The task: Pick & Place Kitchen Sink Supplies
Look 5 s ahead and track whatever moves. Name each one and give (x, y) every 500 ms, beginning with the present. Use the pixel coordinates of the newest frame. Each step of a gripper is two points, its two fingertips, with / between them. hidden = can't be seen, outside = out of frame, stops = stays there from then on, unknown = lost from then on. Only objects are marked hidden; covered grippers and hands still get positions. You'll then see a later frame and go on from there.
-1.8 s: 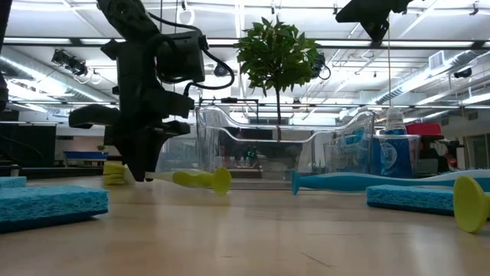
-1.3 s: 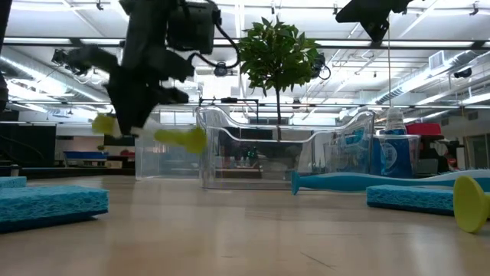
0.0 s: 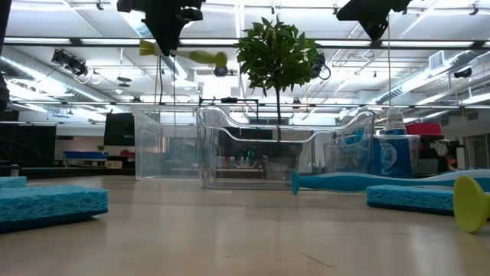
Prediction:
yellow and white dish brush: (183, 54) (176, 68) (170, 83) (169, 106) (170, 121) (167, 126) (162, 133) stops
robot's left gripper: (171, 57)/(167, 57) (163, 66)/(160, 67) (166, 79)/(163, 80) (167, 104)/(164, 104) (167, 114)/(163, 114) (169, 116)/(164, 116) (171, 117)/(165, 117) (174, 115)/(164, 116) (184, 106)/(174, 108) (191, 76)/(180, 79) (194, 27)/(183, 21)
robot's right gripper: (338, 17)/(338, 18) (338, 17)/(338, 18) (338, 17)/(338, 18) (339, 18)/(339, 19) (341, 22)/(341, 23) (342, 24)/(342, 24) (342, 24)/(342, 24) (342, 24)/(342, 24) (342, 24)/(342, 24) (343, 25)/(343, 25) (355, 31)/(355, 31)

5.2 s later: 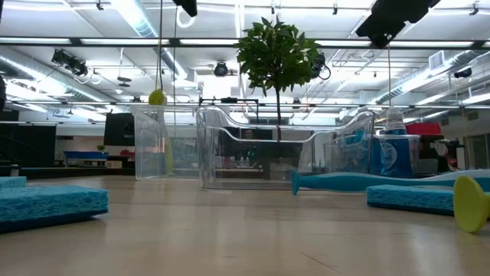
blue and white dish brush: (406, 182) (406, 182) (406, 182) (406, 182) (406, 182) (406, 182) (406, 182) (407, 182) (411, 176) (413, 134) (382, 67)
robot's left gripper: (192, 16)/(179, 6) outside outside outside outside outside stops
robot's right gripper: (359, 34)/(359, 35) (401, 31)/(401, 32) (461, 50)/(461, 51) (470, 94)/(457, 100) (480, 149)/(441, 153) (461, 167)/(428, 169) (457, 188)/(427, 185) (456, 198)/(435, 195) (464, 195)/(455, 195) (468, 139)/(458, 140) (423, 74)/(415, 76)

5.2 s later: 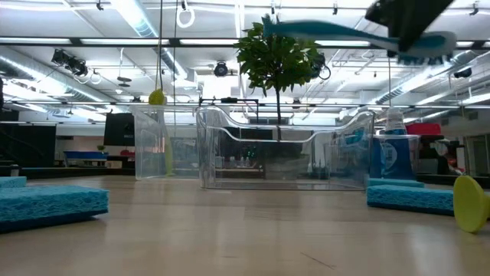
blue and white dish brush: (361, 38) (330, 46) (299, 54) (274, 59) (268, 57) (262, 52) (259, 48) (256, 46) (238, 39) (196, 36) (188, 41)
robot's left gripper: outside outside outside (235, 8)/(229, 3) (228, 34)/(221, 32) (221, 46)/(215, 45) (227, 42)/(223, 40) (226, 41)/(223, 39) (209, 36)/(206, 34) (173, 32)/(171, 32) (174, 43)/(177, 44)
robot's right gripper: (399, 54)/(394, 56) (355, 53)/(352, 54) (314, 47)/(313, 49) (302, 80)/(301, 81) (294, 74)/(294, 75) (288, 69)/(288, 70) (284, 66)/(284, 68) (282, 65)/(282, 67) (288, 35)/(287, 40) outside outside

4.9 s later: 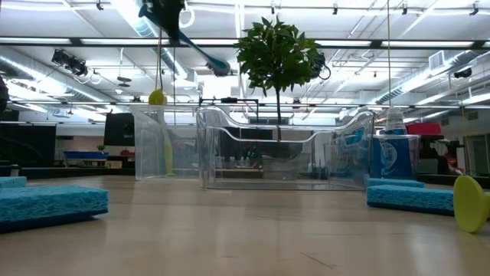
blue and white dish brush: (186, 41) (194, 41) (196, 75) (190, 109) (190, 130) (190, 151) (191, 155) stops
robot's left gripper: (173, 40)/(176, 41) (190, 43)/(194, 43) (191, 78)/(196, 79) (188, 107)/(193, 108) (185, 119)/(192, 119) (183, 120)/(196, 121) (198, 86)/(210, 85) (215, 40)/(224, 29) (201, 6)/outside outside (121, 9)/outside

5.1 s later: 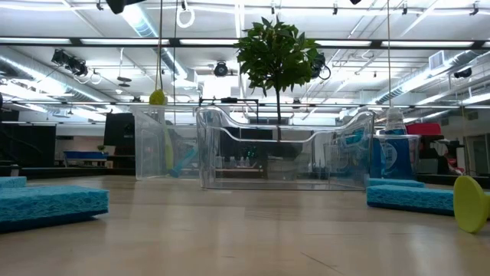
robot's left gripper: (116, 13)/outside (107, 35)/(56, 3) (80, 69)/(16, 34) (41, 100)/outside (7, 154)/outside outside outside (1, 184)/outside outside outside outside

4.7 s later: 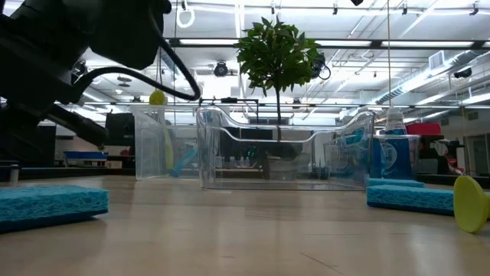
blue sponge: hidden hidden hidden (165, 80) (211, 79) (247, 88) (248, 131) (252, 174) (252, 180) stops
robot's left gripper: outside (9, 138)/(8, 138) (103, 101)/(103, 101) (179, 63)/(179, 63) (228, 51)/(228, 51) (249, 67)/(249, 67) (248, 102)/(248, 102) (248, 107)/(243, 104) (242, 74)/(236, 65) (209, 47)/(199, 31) (195, 14)/outside
robot's right gripper: outside outside outside outside outside outside outside outside outside outside/(322, 5) (326, 0)/(325, 7)

